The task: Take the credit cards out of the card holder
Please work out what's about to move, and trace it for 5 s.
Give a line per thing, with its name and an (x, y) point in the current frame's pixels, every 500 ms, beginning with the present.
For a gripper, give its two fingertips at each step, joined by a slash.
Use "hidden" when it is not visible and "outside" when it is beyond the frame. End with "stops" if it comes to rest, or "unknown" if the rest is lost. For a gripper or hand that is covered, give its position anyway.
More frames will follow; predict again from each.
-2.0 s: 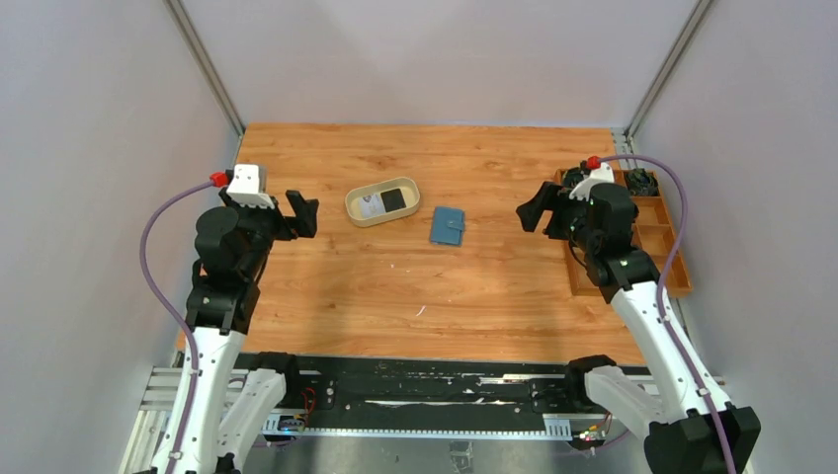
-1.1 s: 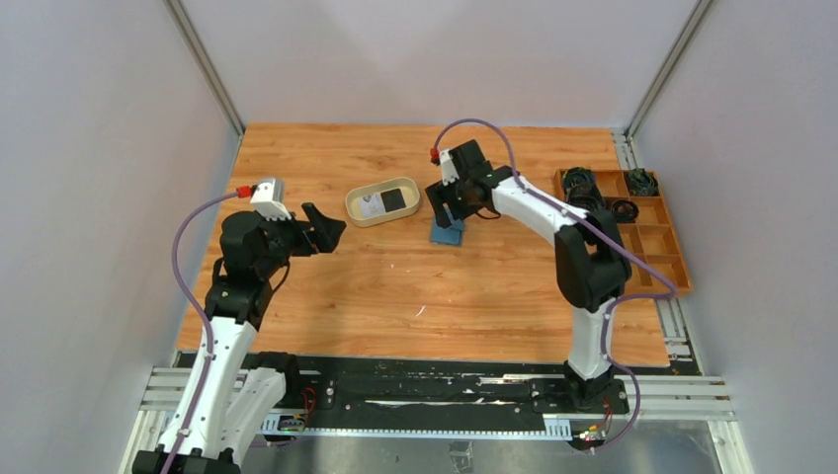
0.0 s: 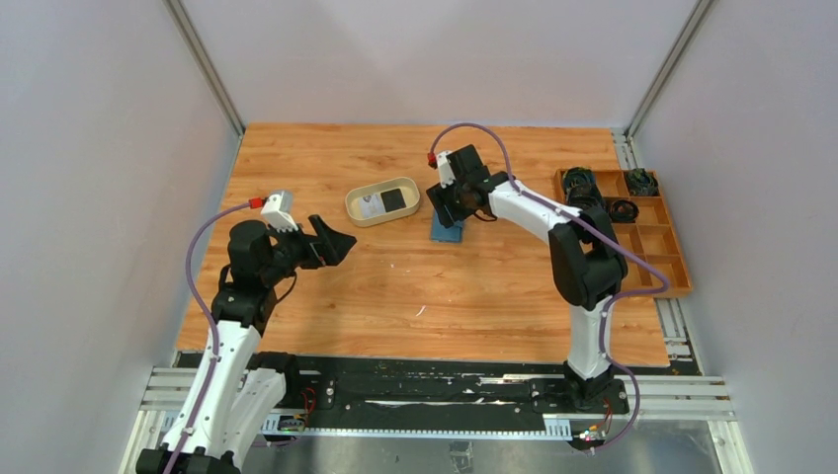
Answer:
blue card holder: (448, 224) (448, 224) (444, 237) (440, 250) (435, 260) (437, 256) (437, 257) (431, 264) stops
robot's left gripper: (327, 240)/(355, 237) (329, 242)/(356, 239) (344, 242)/(369, 240) (378, 262)/(398, 261) (406, 267)/(429, 266) (433, 264)/(434, 264) (435, 267)/(437, 267) (422, 267)/(436, 265) (389, 268)/(406, 261) (403, 262)/(410, 259) (406, 259)/(408, 258)
robot's right gripper: (442, 222)/(460, 211) (446, 224)/(458, 217) (450, 219)/(450, 219) (444, 244)/(444, 244) (438, 256)/(438, 256) (443, 251)/(443, 251) (459, 248)/(464, 246) (449, 265)/(468, 255) (429, 252)/(445, 242) (422, 263)/(435, 252) (429, 253)/(429, 253)

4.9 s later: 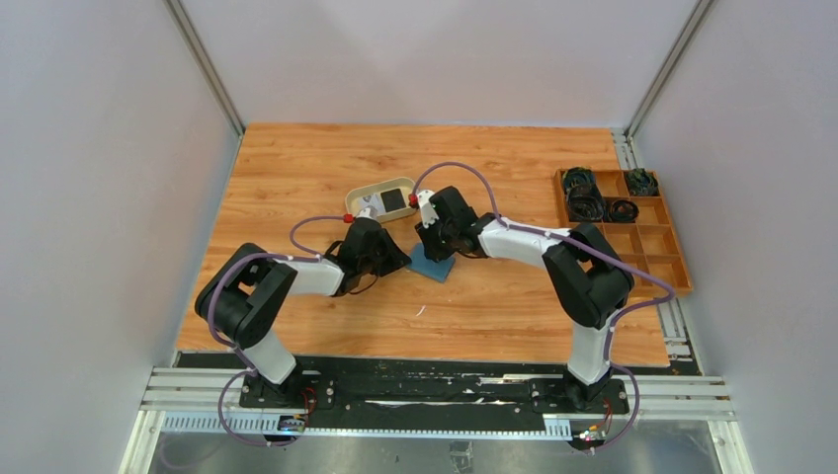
robot's left gripper: (406, 260)/(409, 258) (404, 259)/(407, 258) (403, 259)/(406, 257) (395, 256)/(398, 255) (395, 252)/(401, 252) (417, 252)/(428, 252) (435, 255)/(447, 254) (426, 258)/(440, 258) (428, 257)/(444, 259) (429, 260)/(447, 263) (427, 259)/(452, 264)
robot's right gripper: (427, 255)/(431, 252) (432, 251)/(432, 251) (442, 254)/(442, 254) (444, 257)/(460, 251) (447, 251)/(449, 251) (451, 259)/(451, 259) stops

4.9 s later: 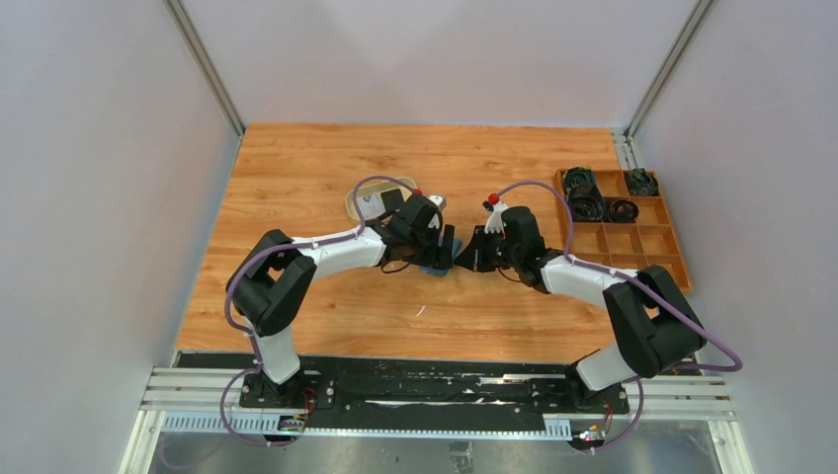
blue card holder: (441, 255) (441, 255) (448, 255) (455, 254) (451, 271) (448, 280) (452, 283) (466, 299) (473, 295) stops
robot's left gripper: (427, 259)/(452, 264) (424, 259)/(447, 264) (417, 254)/(440, 259) (413, 238)/(437, 243) (428, 237)/(452, 242) (407, 234)/(431, 240) (394, 258)/(417, 261) (398, 260)/(420, 263) (424, 282)/(443, 283) (433, 297)/(447, 291) (431, 299)/(442, 293)
robot's right gripper: (457, 261)/(457, 261) (457, 261)/(457, 261) (457, 262)/(457, 262) (457, 267)/(457, 267) (460, 283)/(460, 283) (457, 274)/(457, 274) (467, 286)/(467, 286) (498, 284)/(498, 284) stops

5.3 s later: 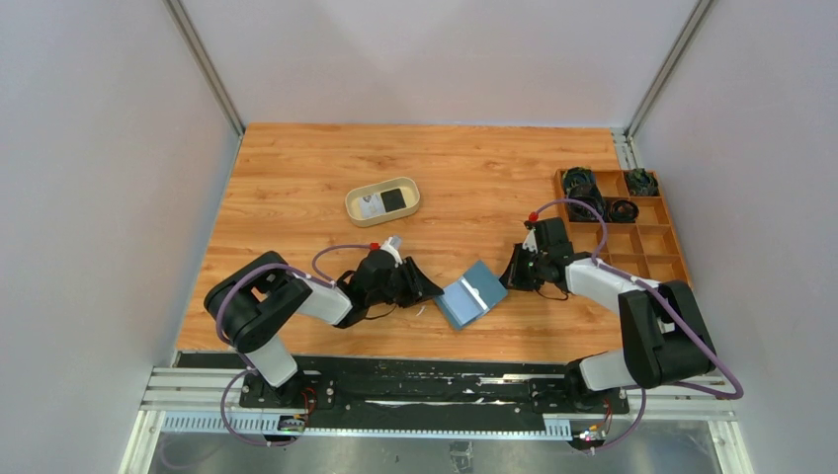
blue card holder: (471, 295) (472, 294) (473, 291) (475, 288) (479, 287) (478, 285) (477, 283) (478, 274) (477, 273) (475, 280) (472, 289)
robot's left gripper: (437, 294)/(443, 290) (438, 291)/(439, 290) (440, 290)/(440, 290) (449, 273)/(449, 273) (447, 275)/(447, 275) (446, 275)/(446, 275) (445, 276)/(445, 276) (448, 279)/(448, 279) (449, 283)/(449, 283) (449, 287)/(449, 287) (444, 287)/(444, 287)
robot's right gripper: (500, 284)/(500, 284) (500, 284)/(500, 284) (500, 284)/(500, 284) (487, 253)/(508, 249) (464, 284)/(484, 274) (453, 293)/(482, 277) (453, 293)/(482, 278) (469, 284)/(499, 273) (467, 278)/(494, 267) (463, 269)/(490, 256) (453, 272)/(479, 257)

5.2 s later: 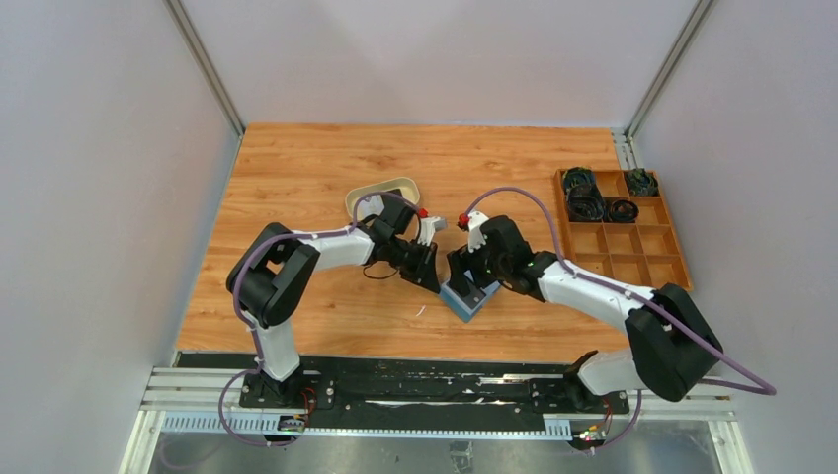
dark grey credit card: (467, 295) (462, 295) (458, 295) (453, 296) (451, 295) (449, 293) stops
robot's left gripper: (440, 290)/(440, 290) (435, 291)/(435, 291) (432, 291)/(432, 291) (425, 281)/(432, 283) (407, 285)/(424, 284) (420, 300)/(435, 294) (418, 271)/(432, 264) (407, 287)/(420, 280) (424, 291)/(434, 285) (431, 289)/(433, 288) (433, 282)/(434, 282)
robot's right gripper: (451, 283)/(475, 268) (446, 293)/(467, 279) (447, 291)/(461, 283) (445, 288)/(457, 284) (444, 281)/(457, 280) (440, 274)/(450, 277) (447, 277)/(457, 281) stops

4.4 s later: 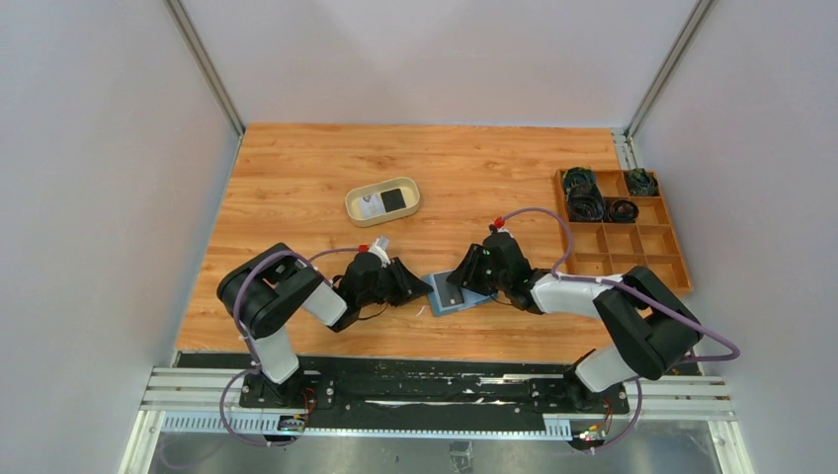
blue card holder: (458, 291) (461, 289) (459, 288) (455, 285) (451, 282) (443, 290) (436, 294) (431, 293) stops
dark grey credit card: (448, 289) (450, 287) (447, 285) (443, 282) (438, 278) (431, 282) (424, 284) (418, 284) (412, 284) stops
robot's left gripper: (430, 290)/(433, 287) (433, 283)/(433, 283) (431, 282)/(431, 282) (428, 280)/(428, 280) (424, 276)/(424, 276) (422, 272)/(422, 272) (422, 270)/(422, 270) (414, 276)/(414, 276) (400, 277)/(400, 276) (398, 280)/(398, 280) (394, 284)/(394, 284)
robot's right gripper: (450, 278)/(460, 282) (451, 279)/(462, 283) (443, 281)/(455, 283) (443, 280)/(451, 283) (441, 276)/(445, 278) (435, 278)/(440, 282) (425, 287)/(432, 291) (427, 283)/(435, 288) (415, 275)/(420, 281) (415, 277)/(420, 282) (408, 276)/(414, 281)

